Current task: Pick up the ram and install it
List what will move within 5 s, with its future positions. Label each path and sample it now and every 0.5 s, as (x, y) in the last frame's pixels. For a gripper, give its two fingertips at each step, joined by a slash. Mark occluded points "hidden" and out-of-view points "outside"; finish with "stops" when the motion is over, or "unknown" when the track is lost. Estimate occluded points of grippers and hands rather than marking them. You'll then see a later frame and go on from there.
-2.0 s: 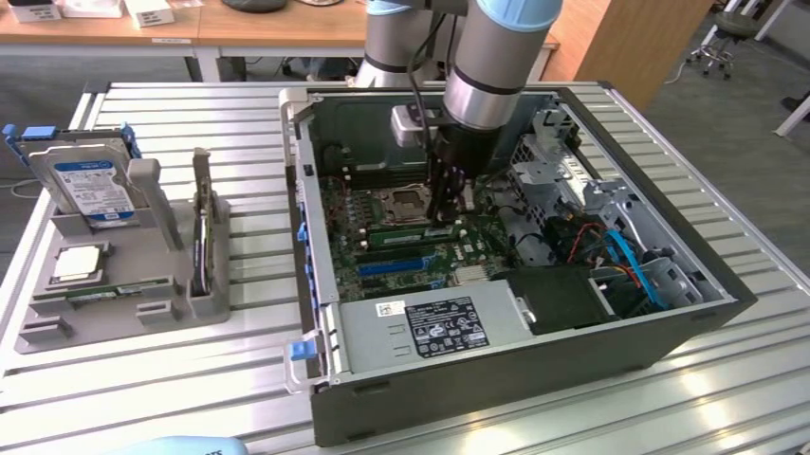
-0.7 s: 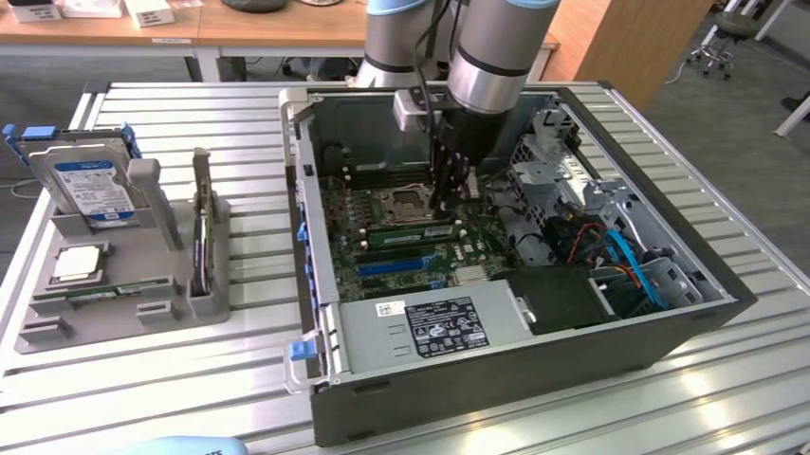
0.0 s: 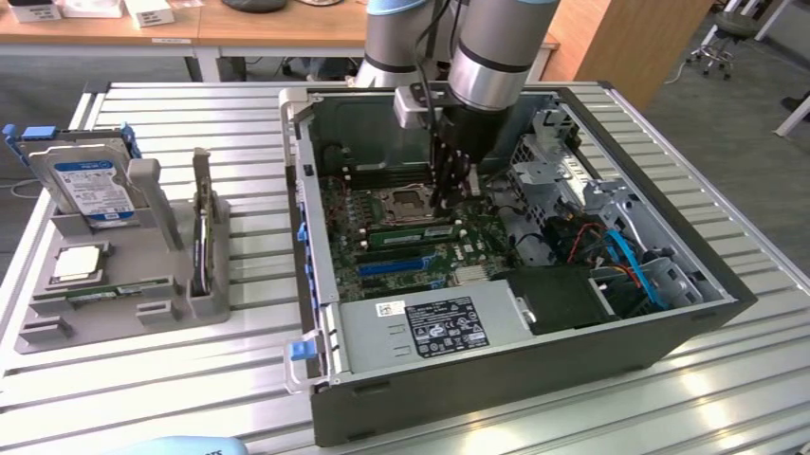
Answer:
black robot gripper: (438, 211)/(437, 206) (438, 210)/(437, 205) (438, 210)/(437, 205) (438, 210)/(437, 205) (438, 210)/(437, 206) (438, 211)/(437, 207) (438, 211)/(437, 209) (438, 211)/(437, 209) (444, 211)/(443, 209) (453, 210)/(452, 207) (461, 210)/(459, 207)

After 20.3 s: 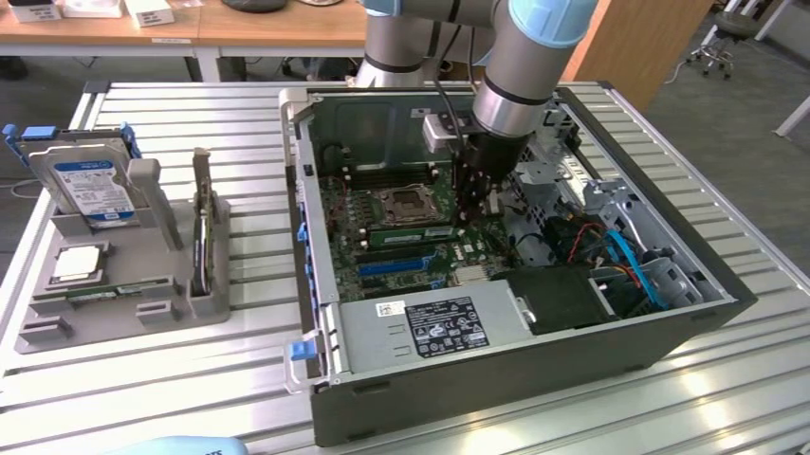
black robot gripper: (458, 229)/(457, 226) (460, 223)/(458, 221) (460, 220)/(459, 217) (459, 219)/(458, 216) (458, 218)/(456, 215) (454, 217)/(452, 215) (446, 217)/(445, 215) (437, 218)/(436, 215) (428, 219)/(427, 215) (421, 220)/(419, 215) (412, 221)/(410, 216)

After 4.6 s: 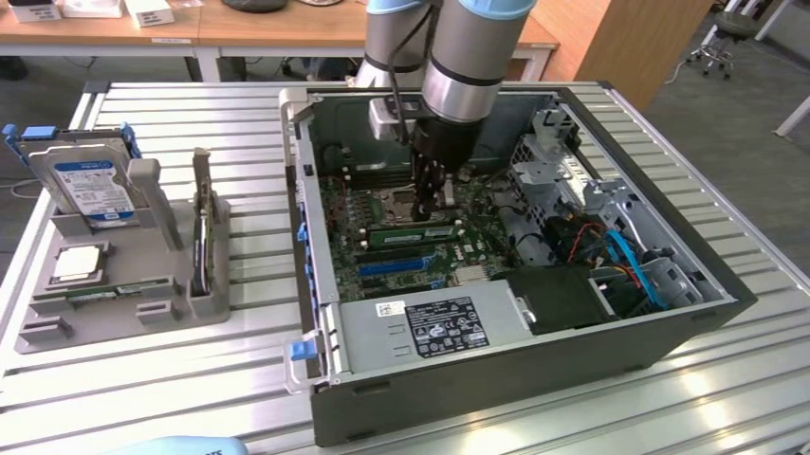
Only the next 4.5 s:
black robot gripper: (419, 220)/(418, 215) (410, 221)/(409, 216) (404, 222)/(402, 216) (400, 222)/(399, 216) stops

